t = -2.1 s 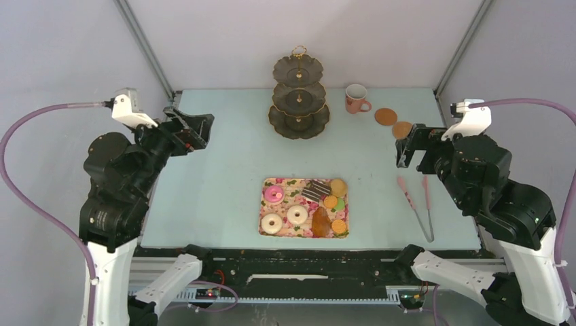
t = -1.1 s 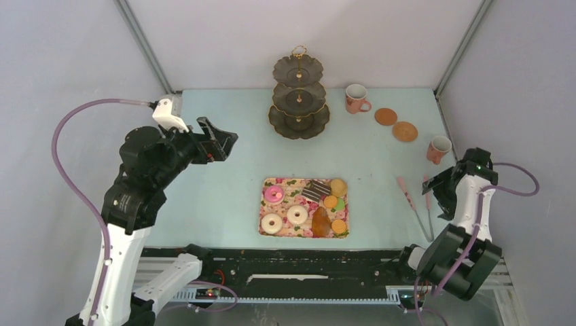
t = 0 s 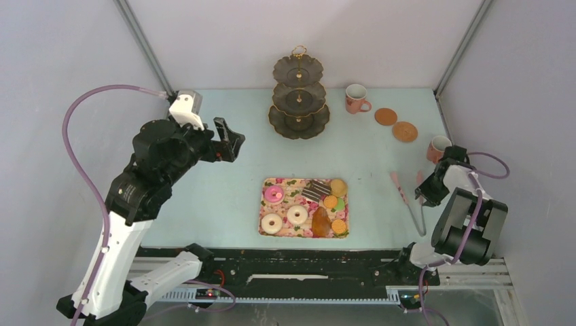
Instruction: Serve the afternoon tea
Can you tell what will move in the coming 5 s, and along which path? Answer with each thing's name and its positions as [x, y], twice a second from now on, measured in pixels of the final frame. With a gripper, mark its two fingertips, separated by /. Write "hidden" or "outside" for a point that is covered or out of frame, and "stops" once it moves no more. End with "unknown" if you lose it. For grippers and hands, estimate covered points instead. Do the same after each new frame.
pink-tipped metal tongs: [411, 200] [388, 179] [381, 171] [381, 171] [380, 172] [378, 173] [370, 169] [365, 168] [368, 166] [379, 162] [376, 172]
robot's left gripper: [215, 132]/[243, 135] [215, 133]/[244, 137] [221, 135]/[248, 139] [220, 136]/[247, 140] [222, 136]/[248, 140] [226, 139]/[252, 145] [229, 140]/[255, 145] [223, 145]/[247, 151] [214, 154]/[238, 158] [223, 143]/[248, 146] [235, 130]/[260, 132]
robot's right gripper: [417, 198]/[423, 204] [393, 177]/[398, 180] [381, 166]/[394, 176] [381, 168]/[401, 177] [376, 175]/[400, 178] [371, 175]/[390, 178] [362, 167]/[379, 177] [354, 171]/[374, 179] [363, 170]/[374, 174] [376, 164]/[387, 169] [381, 165]/[392, 172]

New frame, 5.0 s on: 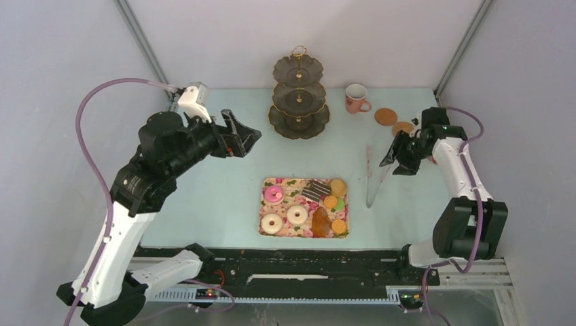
pink-tipped metal tongs: [375, 173] [375, 173] [374, 174] [373, 174] [371, 167] [356, 170] [343, 175] [342, 180] [342, 181] [345, 179] [348, 177]
robot's left gripper: [235, 130]/[260, 132] [235, 131]/[260, 134] [232, 137]/[257, 140] [231, 141]/[255, 143] [240, 138]/[264, 138] [298, 166]/[315, 154] [320, 178]/[332, 164] [329, 176]/[334, 169] [332, 173]/[335, 170] [334, 171]/[337, 167] [333, 174]/[338, 164]
robot's right gripper: [381, 165]/[393, 172] [363, 178]/[387, 186] [363, 179]/[380, 185] [367, 182]/[376, 185] [370, 177]/[378, 181] [345, 180]/[352, 182] [335, 185]/[343, 187] [335, 188]/[344, 190] [334, 191]/[349, 192] [338, 189]/[352, 190] [340, 187]/[348, 188]

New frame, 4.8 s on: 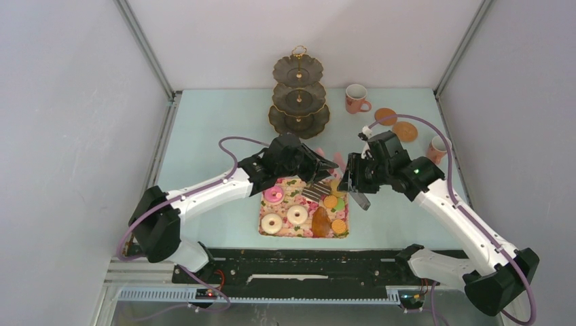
pink-tipped metal tongs: [347, 177] [352, 177] [357, 195] [361, 195] [328, 196] [327, 207] [327, 210] stops
robot's left gripper: [334, 171]/[337, 166] [308, 177]/[323, 159] [241, 173]/[262, 164] [240, 166]/[265, 161] [234, 161]/[261, 157] stops
robot's right gripper: [339, 188]/[349, 189] [348, 188]/[356, 189] [358, 212]/[367, 214] [361, 205]/[370, 208] [325, 205]/[333, 206] [330, 218]/[338, 218] [332, 221]/[340, 221] [330, 221]/[337, 222] stops

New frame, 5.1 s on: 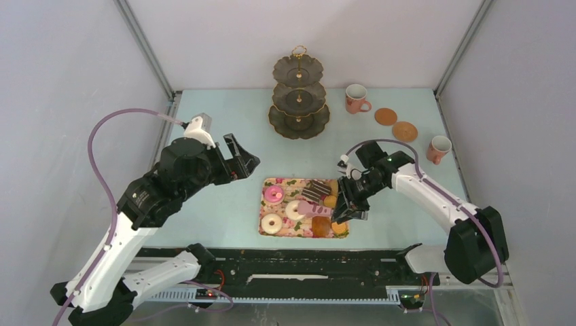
pink-tipped metal tongs: [331, 211] [342, 176] [345, 138] [340, 115] [333, 112] [328, 113] [328, 113] [329, 114] [337, 122] [343, 159] [325, 192]
white iced donut: [295, 210] [310, 169] [321, 129] [320, 107] hidden hidden hidden hidden hidden hidden hidden
robot's left gripper: [233, 165]/[257, 159] [236, 165]/[261, 158] [236, 158]/[263, 154] [227, 155]/[254, 151] [222, 155]/[249, 151] [218, 157]/[245, 152] [216, 159]/[243, 154] [216, 159]/[243, 155] [217, 162]/[243, 157] [223, 171]/[246, 163] [226, 181]/[244, 171]
robot's right gripper: [332, 220]/[336, 221] [341, 185]/[344, 188] [341, 142]/[344, 146] [337, 121]/[339, 124] [328, 116]/[331, 119] [323, 117]/[325, 120] [322, 116]/[325, 120] [323, 119]/[327, 123] [332, 128]/[336, 132] [341, 167]/[346, 169] [316, 224]/[322, 225]

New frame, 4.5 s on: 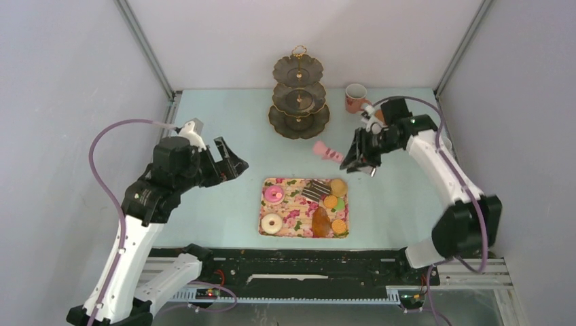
pink-tipped metal tongs: [343, 159] [325, 192] [310, 222] [307, 224] [304, 222] [302, 219] [303, 216] [314, 193] [328, 163] [340, 133] [335, 128]
white iced donut: [272, 223] [272, 223] [272, 223] [272, 223] [272, 223] [270, 223] [271, 219] [284, 191] [301, 157] [317, 123] [314, 121]
robot's left gripper: [223, 171]/[246, 164] [226, 181]/[244, 171] [227, 186]/[244, 175] [229, 184]/[246, 172] [229, 183]/[247, 172] [230, 183]/[248, 172] [230, 183]/[247, 172] [229, 183]/[247, 172] [230, 182]/[249, 171] [222, 171]/[246, 165] [220, 171]/[246, 167]
robot's right gripper: [341, 168]/[346, 171] [316, 224]/[321, 225] [312, 231]/[317, 232] [309, 231]/[315, 233] [307, 228]/[313, 230] [304, 227]/[309, 229] [306, 224]/[310, 226] [316, 212]/[319, 214] [333, 169]/[336, 173] [336, 137]/[338, 141] [329, 129]/[332, 132]

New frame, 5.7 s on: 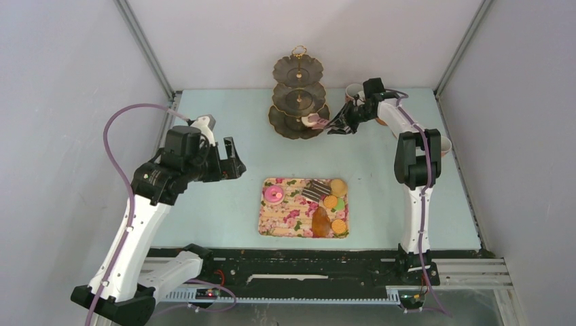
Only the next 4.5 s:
pink-tipped metal tongs: [328, 124] [328, 124] [335, 133] [328, 166] [314, 210] [309, 205] [304, 202] [302, 200] [301, 198] [303, 194]
robot's left gripper: [218, 170]/[244, 167] [218, 170]/[244, 167] [218, 170]/[244, 167] [218, 171]/[242, 167] [229, 185]/[248, 176] stops
robot's right gripper: [325, 129]/[328, 132] [325, 128]/[329, 134] [328, 134]/[332, 140] [333, 174]/[338, 179] [314, 218]/[320, 222] [308, 213]/[313, 217] [305, 211]/[310, 215] [301, 208]/[307, 213] [300, 207]/[305, 210] [301, 202]/[305, 205]

